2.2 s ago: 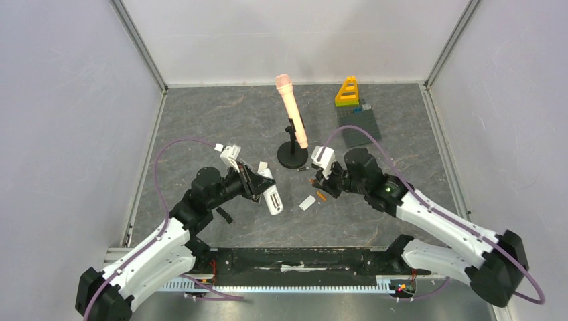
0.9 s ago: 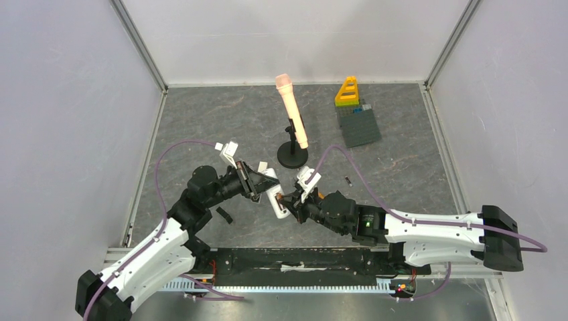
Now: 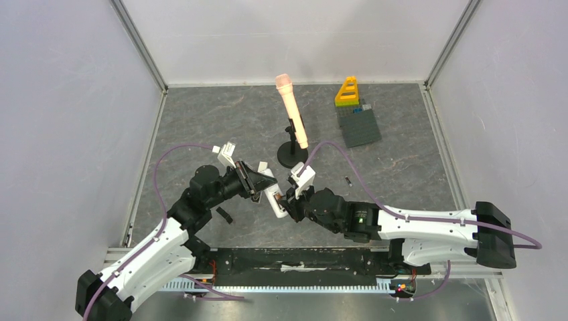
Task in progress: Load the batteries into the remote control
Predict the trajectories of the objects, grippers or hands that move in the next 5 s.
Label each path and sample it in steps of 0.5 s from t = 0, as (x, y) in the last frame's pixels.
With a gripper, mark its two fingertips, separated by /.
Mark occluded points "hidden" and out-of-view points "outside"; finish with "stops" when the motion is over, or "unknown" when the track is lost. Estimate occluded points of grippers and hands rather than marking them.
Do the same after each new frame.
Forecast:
white remote control: (274, 193) (274, 193) (274, 192) (274, 192) (273, 186) (272, 180) (271, 175) (271, 177) (271, 173) stops
orange battery: (279, 199) (279, 199) (280, 199) (279, 198) (278, 192) (278, 187) (278, 182) (278, 183) (278, 180) stops
robot's left gripper: (274, 180)/(275, 179) (274, 179)/(275, 179) (274, 179)/(276, 178) (274, 179)/(276, 178) (273, 176)/(274, 175) (270, 163)/(271, 163) (268, 162)/(270, 161) stops
robot's right gripper: (279, 199)/(280, 197) (278, 199)/(282, 196) (278, 198)/(284, 194) (277, 198)/(292, 187) (282, 185)/(302, 188) (280, 173)/(292, 185) (276, 170)/(286, 184) (277, 173)/(286, 188) (278, 175)/(288, 189) (274, 172)/(283, 188) (271, 170)/(279, 185)

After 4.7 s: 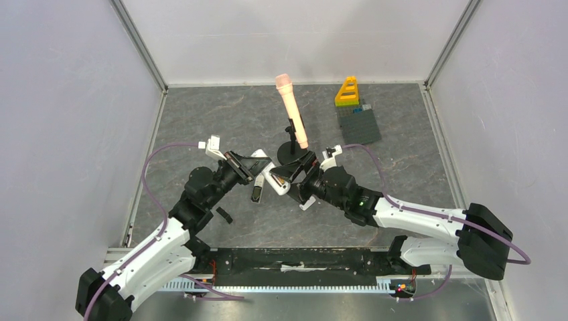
white remote control: (272, 172) (272, 171) (270, 171) (272, 175) (274, 182) (277, 189) (278, 191) (280, 193) (283, 189) stops
orange battery: (279, 179) (280, 178) (278, 178) (279, 182) (280, 189) (281, 196) (282, 199) (283, 202) (286, 196) (287, 191) (287, 191)
orange battery: hidden hidden hidden hidden hidden hidden hidden (321, 194) (308, 179) (289, 189) (289, 189)
robot's left gripper: (268, 159)/(269, 158) (269, 158)/(270, 157) (267, 157)/(268, 156) (267, 160)/(268, 159) (271, 173)/(273, 172) (274, 176)/(276, 175) (279, 178)/(281, 178) (280, 179)/(281, 179) (282, 176)/(283, 176) (284, 171)/(284, 170) (282, 172)/(283, 171)
robot's right gripper: (272, 170)/(281, 186) (272, 170)/(278, 183) (274, 175)/(277, 182) (276, 170)/(281, 184) (314, 184)/(333, 184) (322, 196)/(334, 189) (322, 197)/(330, 192) (324, 196)/(324, 196) (311, 182)/(311, 182) (289, 193)/(289, 193) (291, 197)/(292, 196)

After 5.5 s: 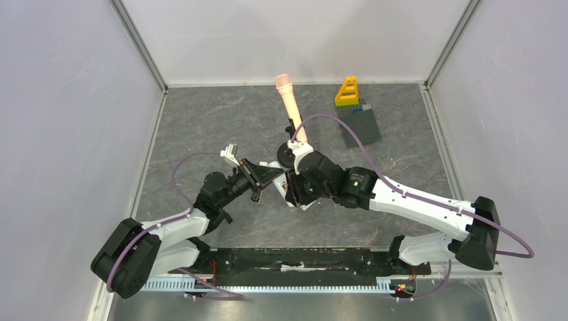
white remote control: (284, 184) (282, 179) (281, 175) (279, 171) (277, 167) (277, 167) (277, 167) (276, 168) (277, 172) (282, 185) (286, 196)
orange battery: (287, 190) (286, 184) (284, 179) (282, 174) (281, 170) (280, 169) (280, 170) (280, 172) (280, 176) (284, 192) (286, 205)
orange battery: (288, 189) (287, 183) (286, 177) (284, 173) (282, 168) (282, 168) (282, 168) (281, 170) (282, 174) (287, 191) (289, 204)
robot's left gripper: (282, 171)/(283, 170) (281, 168)/(281, 167) (275, 159)/(274, 157) (273, 154)/(271, 152) (272, 154)/(271, 152) (272, 154)/(271, 152) (272, 154)/(271, 152) (272, 157)/(271, 155) (272, 158)/(271, 156) (282, 176)/(282, 175) (290, 187)/(290, 187)
robot's right gripper: (287, 196)/(293, 193) (284, 185)/(301, 179) (288, 180)/(306, 178) (285, 173)/(295, 175) (283, 172)/(289, 174) (280, 173)/(286, 175) (278, 172)/(290, 176) (280, 172)/(286, 175) (280, 173)/(287, 176) (284, 180)/(297, 177) (289, 208)/(294, 201)

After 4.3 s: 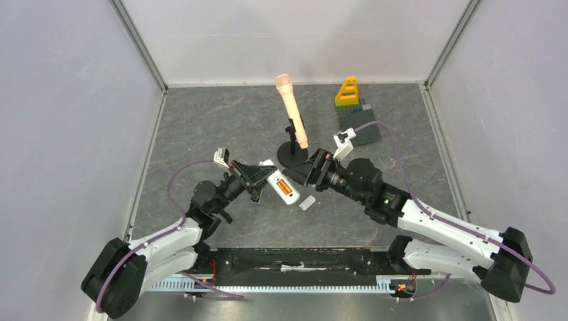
white remote control: (280, 182) (285, 193) (288, 199) (288, 198) (282, 198) (269, 198) (262, 200) (259, 197) stops
orange battery: (283, 188) (285, 201) (287, 208) (287, 207) (284, 207) (274, 206) (267, 207) (264, 204) stops
orange battery: (286, 186) (289, 200) (290, 208) (290, 207) (286, 206) (276, 205) (269, 205) (266, 202) stops
robot's left gripper: (276, 168)/(276, 167) (289, 185)/(289, 185) (291, 184)/(291, 184) (291, 184)/(291, 184) (288, 184)/(288, 184) (267, 184)/(268, 184) (260, 189)/(262, 188) (255, 183)/(256, 182) stops
robot's right gripper: (284, 171)/(296, 173) (287, 203)/(294, 195) (291, 213)/(294, 208) (290, 213)/(293, 208) (290, 206)/(300, 197) (310, 200)/(325, 190) (312, 211)/(315, 192) (309, 206)/(308, 189) (305, 205)/(304, 196) (298, 195)/(303, 181) (316, 198)/(325, 197)

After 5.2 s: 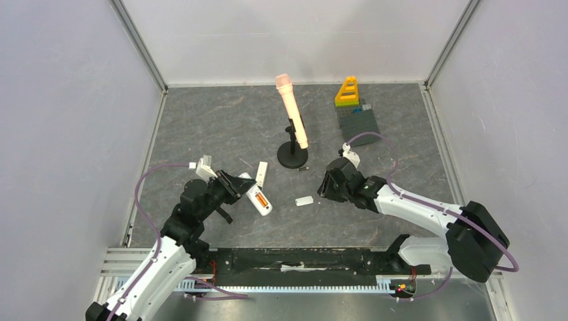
white remote control: (256, 194) (256, 196) (253, 194) (253, 194) (256, 195) (265, 199) (275, 202) stops
orange battery: (261, 200) (260, 202) (258, 200) (258, 200) (261, 202) (269, 206) (278, 210) (283, 211) (283, 209) hidden hidden
orange battery: (263, 200) (263, 201) (260, 200) (260, 200) (263, 201) (271, 206) (281, 209) (286, 211) (286, 208) hidden hidden
white battery cover: (304, 201) (304, 201) (304, 201) (304, 202) (309, 206) (316, 207) (311, 202) hidden hidden hidden hidden
robot's left gripper: (252, 181)/(253, 180) (252, 183)/(254, 182) (249, 182)/(251, 180) (249, 181)/(250, 180) (251, 183)/(253, 182) (263, 185)/(264, 184) (280, 191)/(281, 191) (285, 191)/(286, 191) (281, 188)/(282, 188) stops
robot's right gripper: (319, 191)/(327, 193) (296, 181)/(311, 193) (298, 195)/(308, 205) (300, 198)/(307, 206) (304, 201)/(310, 204) (320, 208)/(326, 208) (302, 214)/(306, 210) (285, 214)/(290, 209) stops

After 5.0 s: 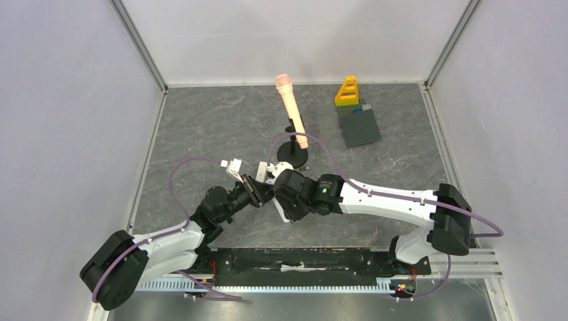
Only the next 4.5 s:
robot's left gripper: (281, 186)/(282, 186) (281, 186)/(282, 186) (281, 186)/(282, 186) (281, 187)/(282, 187) (280, 186)/(282, 186) (278, 186)/(280, 185) (279, 187)/(280, 186) (275, 179)/(276, 178) (272, 176)/(272, 175) (272, 178)/(272, 177)
robot's right gripper: (288, 214)/(293, 210) (286, 212)/(292, 209) (287, 211)/(292, 207) (286, 212)/(292, 208) (285, 211)/(291, 207) (280, 211)/(292, 204) (276, 205)/(296, 193) (290, 199)/(313, 195) (288, 192)/(305, 193) (287, 194)/(303, 194)

